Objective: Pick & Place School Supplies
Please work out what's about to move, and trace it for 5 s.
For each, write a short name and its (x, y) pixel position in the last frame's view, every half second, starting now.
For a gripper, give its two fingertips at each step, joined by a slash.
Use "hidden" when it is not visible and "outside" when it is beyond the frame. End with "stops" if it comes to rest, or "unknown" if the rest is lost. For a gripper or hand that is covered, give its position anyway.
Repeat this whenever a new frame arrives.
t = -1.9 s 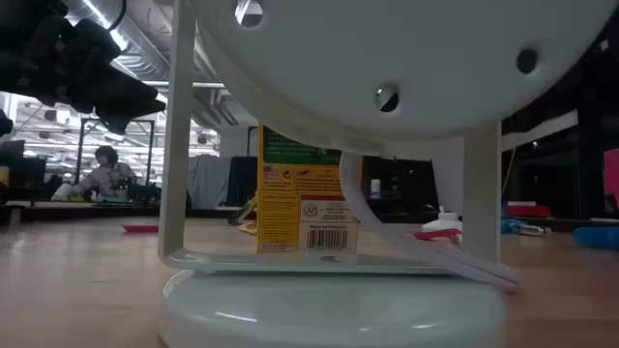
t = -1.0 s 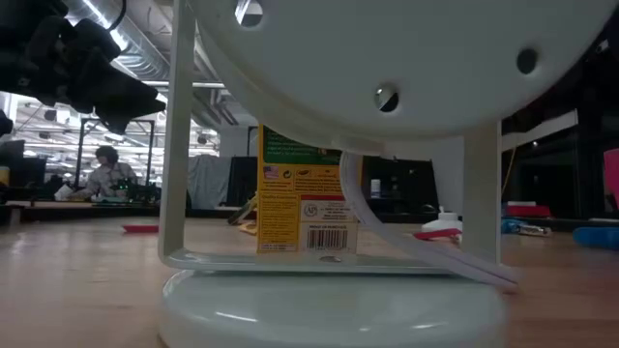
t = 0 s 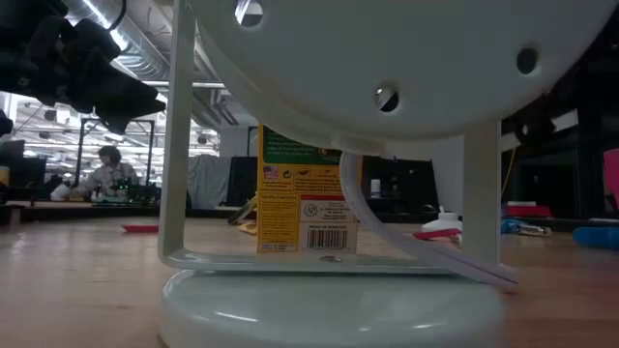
robot's left gripper: (164, 108)/(157, 96) (164, 108)/(157, 96) (172, 71)/(167, 52) outside outside (155, 64)/(156, 59) (202, 99)/(210, 82) (203, 132)/(205, 133) (206, 138)/(216, 144) (208, 146)/(221, 151) (236, 146)/(251, 144)
robot's right gripper: (489, 59)/(479, 89) (514, 17)/(503, 54) outside/(484, 22) outside outside outside/(479, 10) outside outside outside outside outside

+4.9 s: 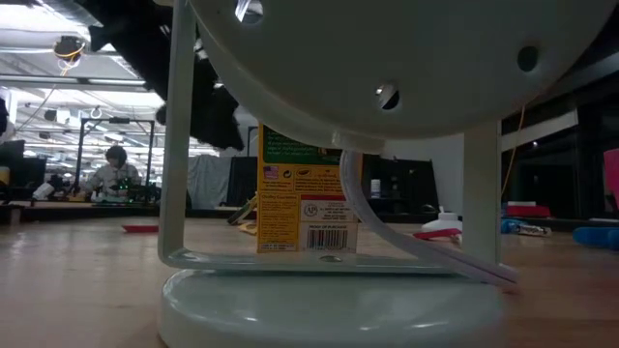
yellow and green crayon box: (253, 206) (253, 206) (253, 206) (253, 206) (253, 206) (253, 205) (250, 201) (268, 175) (228, 112) (94, 24) hidden
robot's left gripper: (229, 147)/(244, 146) (232, 157)/(248, 154) (227, 156)/(236, 163) (242, 174)/(249, 186) (241, 187)/(252, 198) (236, 192)/(250, 201) (235, 205)/(247, 209) (259, 171)/(260, 171) (212, 88)/(212, 87) outside outside

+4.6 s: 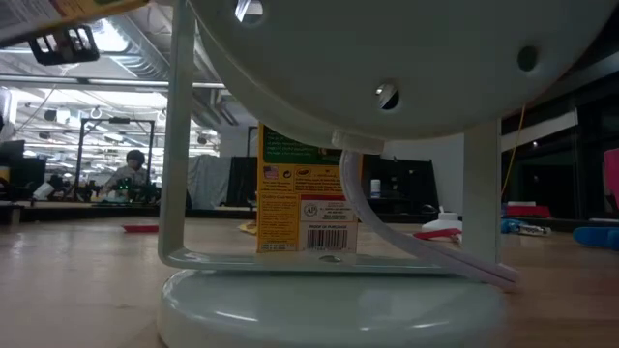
robot's left gripper: outside outside outside outside outside outside (51, 42)/(30, 6) (116, 51)/(116, 24) (153, 53)/(145, 45) (161, 116)/(146, 110) (209, 142)/(194, 138)

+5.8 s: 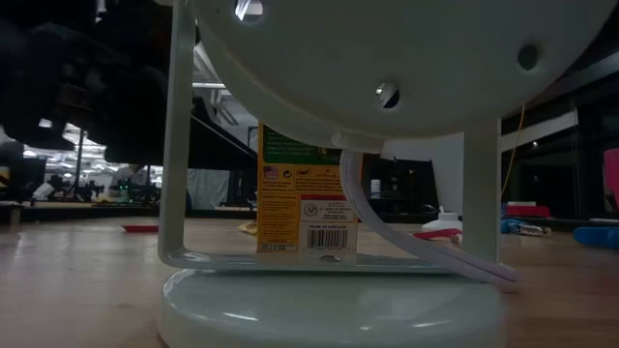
yellow and green crayon box: (308, 184) (308, 183) (299, 173) (250, 127) hidden hidden hidden hidden hidden hidden hidden
robot's left gripper: (260, 162)/(248, 160) (286, 184)/(279, 185) (288, 189)/(288, 189) (245, 124)/(245, 122) (49, 10)/(45, 4) outside outside outside outside outside outside

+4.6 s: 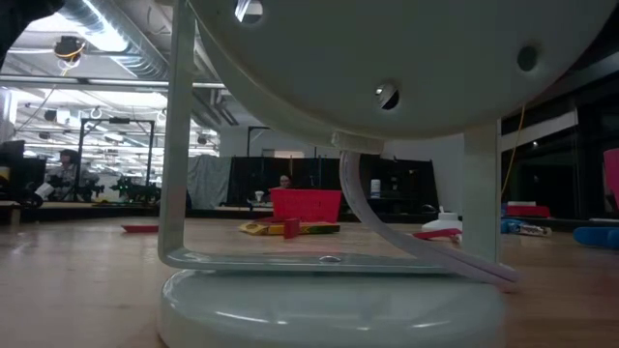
robot's left gripper: outside outside outside (100, 32)/(95, 12) (185, 62)/(187, 46) (159, 107)/(163, 95) (189, 139)/(198, 124) (205, 187)/(215, 172) (224, 216)/(234, 202) (240, 227)/(249, 215) (232, 232)/(241, 220)
robot's right gripper: outside outside outside outside outside/(373, 13) outside/(376, 7) outside/(372, 3) outside outside outside outside

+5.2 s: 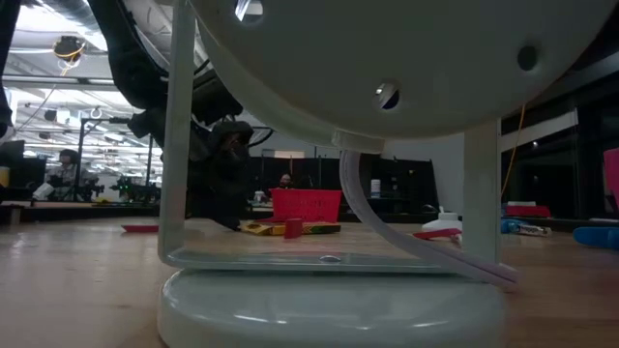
yellow and green crayon box: (290, 228) (291, 228) (294, 221) (280, 191) (262, 190) (251, 215) (249, 226) (249, 226) (252, 226) stops
red eraser: (293, 228) (293, 228) (301, 229) (305, 233) stops
robot's left gripper: (232, 231)/(239, 222) (238, 224)/(238, 224) (246, 206)/(246, 206) (267, 145)/(267, 145) (257, 89)/(257, 89) (211, 132)/(212, 127) (198, 198)/(214, 174) (203, 223)/(218, 204) (215, 225)/(230, 206) (212, 229)/(227, 212) (227, 225)/(242, 209)

